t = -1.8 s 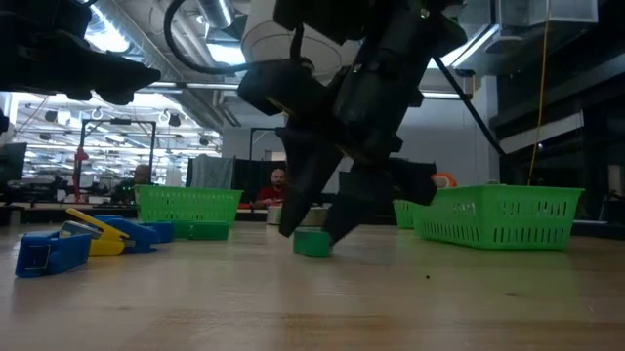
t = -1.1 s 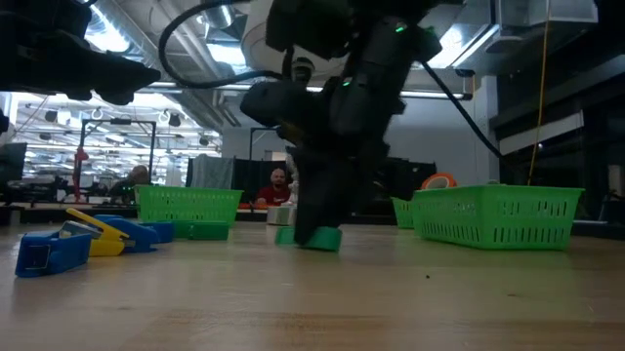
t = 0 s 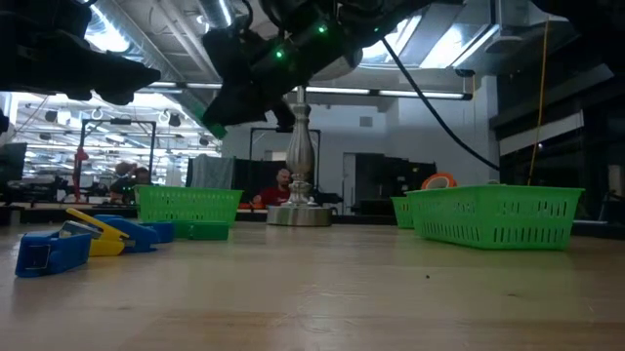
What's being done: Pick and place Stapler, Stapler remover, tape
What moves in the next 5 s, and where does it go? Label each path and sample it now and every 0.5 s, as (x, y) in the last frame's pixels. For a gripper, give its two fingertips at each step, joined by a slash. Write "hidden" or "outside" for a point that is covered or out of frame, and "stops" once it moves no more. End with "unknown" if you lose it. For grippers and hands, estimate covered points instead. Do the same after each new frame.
green stapler: (210, 120) (202, 102) (194, 86) (188, 71) (184, 56) (179, 43) (178, 42) (179, 51) (184, 81) (186, 128) (186, 166)
left gripper: (160, 75)/(156, 73) (154, 70)/(149, 68) (162, 81)/(156, 73) (177, 96)/(172, 79) (183, 81)/(176, 61) (188, 68)/(180, 48) (192, 65)/(183, 55) (192, 69)/(184, 63) (192, 101)/(187, 95) (184, 149)/(185, 142) (176, 184)/(180, 179)
right gripper: (203, 122)/(214, 118) (194, 102)/(204, 98) (187, 84)/(196, 81) (181, 68)/(189, 65) (176, 54)/(185, 51) (172, 41)/(180, 38) (171, 39)/(180, 35) (182, 46)/(188, 38) (230, 73)/(222, 59) (286, 73)/(277, 53) (363, 50)/(357, 20)

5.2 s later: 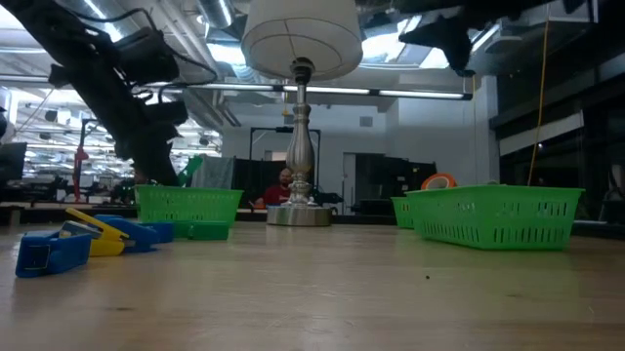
green stapler: (186, 175) (182, 187) hidden hidden hidden hidden hidden hidden hidden hidden hidden
green staple remover: (182, 229) (182, 229) (182, 229) (182, 229) (182, 229) (182, 229) (182, 229) (182, 229) (182, 229) (183, 213) (191, 162)
left gripper: (175, 193)/(179, 188) (168, 202)/(173, 197) (176, 187)/(184, 183) (212, 130)/(217, 124) (201, 119)/(206, 113) (187, 129)/(196, 124) (178, 172)/(191, 168) (176, 214)/(189, 210) (173, 236)/(185, 232) (179, 220)/(188, 215) (190, 167)/(198, 162)
right gripper: (398, 39)/(393, 5) (428, 47)/(434, 22) (453, 71)/(464, 49) (465, 91)/(477, 74) (469, 110)/(477, 95) (472, 121)/(477, 108) stops

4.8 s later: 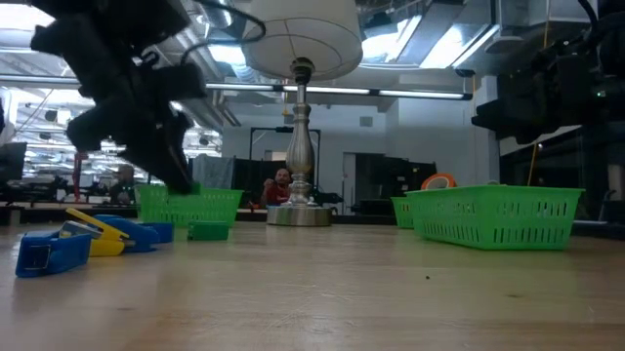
green staple remover: (185, 188) (200, 123) hidden hidden hidden hidden hidden hidden hidden hidden hidden
left gripper: (184, 194)/(192, 189) (200, 127)/(207, 121) (194, 150)/(200, 145) (188, 173)/(194, 168) (182, 196)/(187, 192) (187, 194)/(195, 190) (193, 171)/(199, 167) (199, 138)/(210, 133) (215, 139)/(221, 135) (198, 199)/(211, 194) (200, 229)/(214, 221)

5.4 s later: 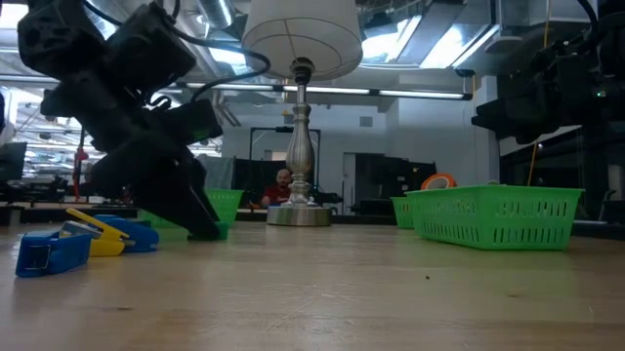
green staple remover: (208, 231) (212, 222) (216, 202) (215, 167) (205, 153) (197, 165) (190, 175) hidden hidden hidden hidden
left gripper: (210, 240)/(221, 232) (217, 229)/(226, 223) (222, 208)/(229, 203) (221, 173)/(227, 168) (212, 158)/(217, 154) (202, 171)/(207, 166) (195, 180)/(200, 176) (197, 171)/(204, 168) (201, 141)/(208, 136) (183, 129)/(196, 126) (139, 152)/(166, 150)

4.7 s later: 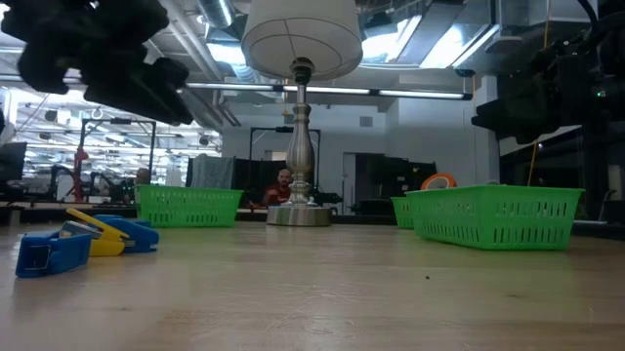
blue staple remover: (134, 231) (134, 231) (134, 231) (137, 231) (134, 231) (126, 230) (119, 218) (177, 159) (207, 132) stops
left gripper: (176, 125)/(191, 122) (122, 168)/(155, 165) (95, 205)/(138, 194) (101, 218)/(151, 212) (103, 228)/(149, 224) (106, 231)/(140, 230) (104, 224)/(128, 222) (170, 164)/(191, 160) (205, 135)/(223, 129) (208, 136)/(222, 129) (209, 137)/(220, 130)

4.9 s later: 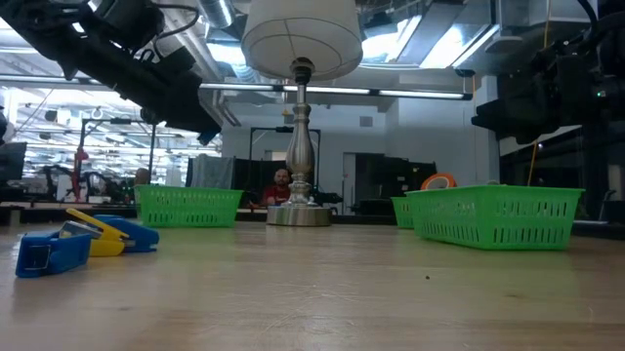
left gripper: (210, 137)/(221, 129) (209, 138)/(219, 133) (200, 129)/(213, 122) (138, 141)/(170, 129) (128, 173)/(143, 164) (114, 210)/(131, 187) (100, 199)/(130, 189) (91, 177)/(134, 180) (85, 204)/(134, 200) (84, 224)/(131, 221) (64, 240)/(108, 237)

